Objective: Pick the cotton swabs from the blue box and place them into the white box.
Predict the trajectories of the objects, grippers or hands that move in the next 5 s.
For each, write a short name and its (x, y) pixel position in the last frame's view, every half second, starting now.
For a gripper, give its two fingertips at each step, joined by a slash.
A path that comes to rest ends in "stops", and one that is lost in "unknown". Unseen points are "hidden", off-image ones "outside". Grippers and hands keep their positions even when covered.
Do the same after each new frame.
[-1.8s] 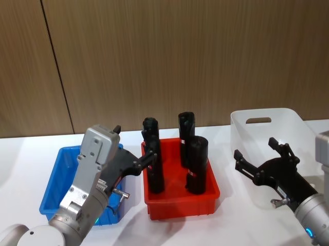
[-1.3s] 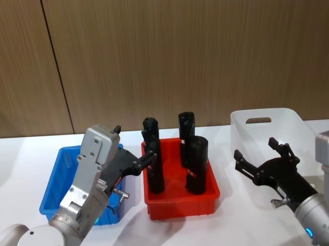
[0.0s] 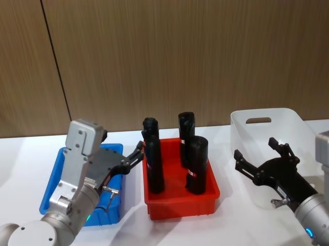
cotton swab jar with blue lid: hidden (86, 190) (86, 190) (86, 190) (86, 190) (86, 190) (86, 190) (87, 190) (90, 189) (89, 189) (92, 165)
robot's left gripper: (105, 136)/(139, 146) (87, 141)/(121, 148) (73, 153)/(107, 156) (60, 173)/(94, 171) (56, 183)/(88, 180) (57, 180)/(88, 179) (61, 179)/(91, 178) (72, 180)/(100, 180) (80, 182)/(100, 182) (79, 182)/(99, 182) (81, 158)/(101, 160)

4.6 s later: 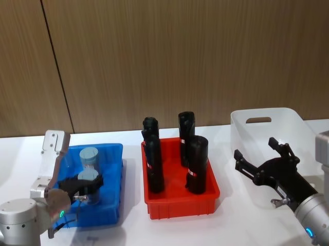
cotton swab jar with blue lid: (89, 187) (93, 160) (111, 130) (138, 117) (164, 117) (185, 126) (204, 136) (211, 141) (207, 138) (198, 132) (191, 129)
robot's left gripper: (79, 179)/(99, 180) (83, 151)/(103, 153) (101, 120)/(122, 125) (128, 106)/(147, 113) (157, 104)/(173, 115) (180, 110)/(193, 123) (201, 119)/(209, 135) (208, 124)/(212, 142) (201, 119)/(206, 137) (191, 114)/(199, 131) (183, 111)/(193, 127)

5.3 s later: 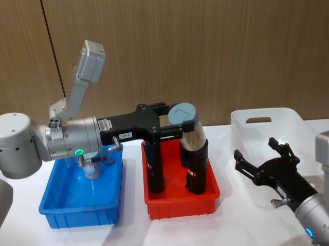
robot's right gripper: (236, 151)/(269, 139) (236, 151)/(269, 139) (236, 151)/(269, 139) (236, 151)/(269, 139) (236, 151)/(269, 139) (233, 153)/(264, 136) (230, 154)/(256, 131) (221, 154)/(240, 126) (210, 152)/(227, 125) (199, 148)/(217, 123) (194, 145)/(212, 120)

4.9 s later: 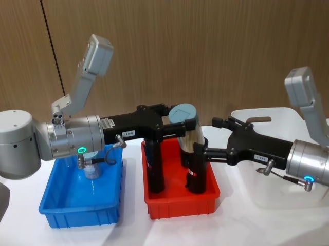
cotton swab jar with blue lid: (186, 128) (186, 128) (186, 128) (186, 128) (186, 128) (185, 128) (184, 128) (184, 128) (192, 129) (212, 127) (235, 125)
robot's right gripper: (195, 145)/(213, 120) (190, 145)/(209, 121) (184, 144)/(202, 121) (177, 144)/(195, 120) (174, 139)/(187, 121) (172, 137)/(184, 120) (171, 136)/(183, 119) (171, 136)/(183, 120) (177, 136)/(190, 120) (197, 135)/(210, 121) (220, 129)/(235, 119)

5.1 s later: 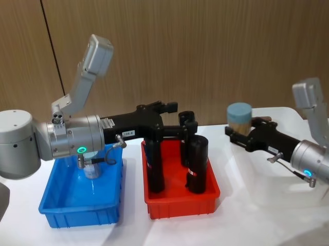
cotton swab jar with blue lid: (240, 125) (255, 144) (270, 163) (277, 169) (277, 169) (278, 169) (278, 169) (278, 169) (278, 169) hidden hidden
robot's left gripper: (176, 109)/(194, 129) (176, 109)/(194, 129) (176, 109)/(194, 129) (176, 109)/(194, 129) (176, 109)/(194, 129) (176, 109)/(194, 129) (176, 109)/(194, 129) (175, 109)/(194, 129) (168, 115)/(190, 135) (156, 121)/(181, 141) (143, 125)/(171, 144)
robot's right gripper: (226, 128)/(242, 118) (246, 129)/(262, 122) (253, 137)/(272, 130) (252, 138)/(276, 130) (254, 131)/(278, 123) (259, 116)/(286, 107) (266, 107)/(297, 97) (268, 106)/(299, 96) (256, 121)/(287, 110) (242, 141)/(274, 130) (236, 151)/(270, 139)

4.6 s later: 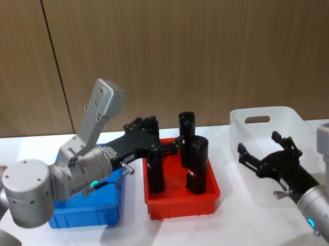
robot's left gripper: (153, 122)/(179, 141) (140, 126)/(169, 144) (127, 129)/(159, 146) (119, 131)/(152, 146) stops
robot's right gripper: (240, 144)/(273, 133) (236, 151)/(270, 139) (236, 151)/(269, 139) (236, 151)/(269, 139) (236, 151)/(269, 139) (236, 153)/(268, 141) (228, 162)/(255, 150) (221, 166)/(244, 154) (216, 165)/(237, 154) (210, 168)/(229, 156) (200, 168)/(219, 154)

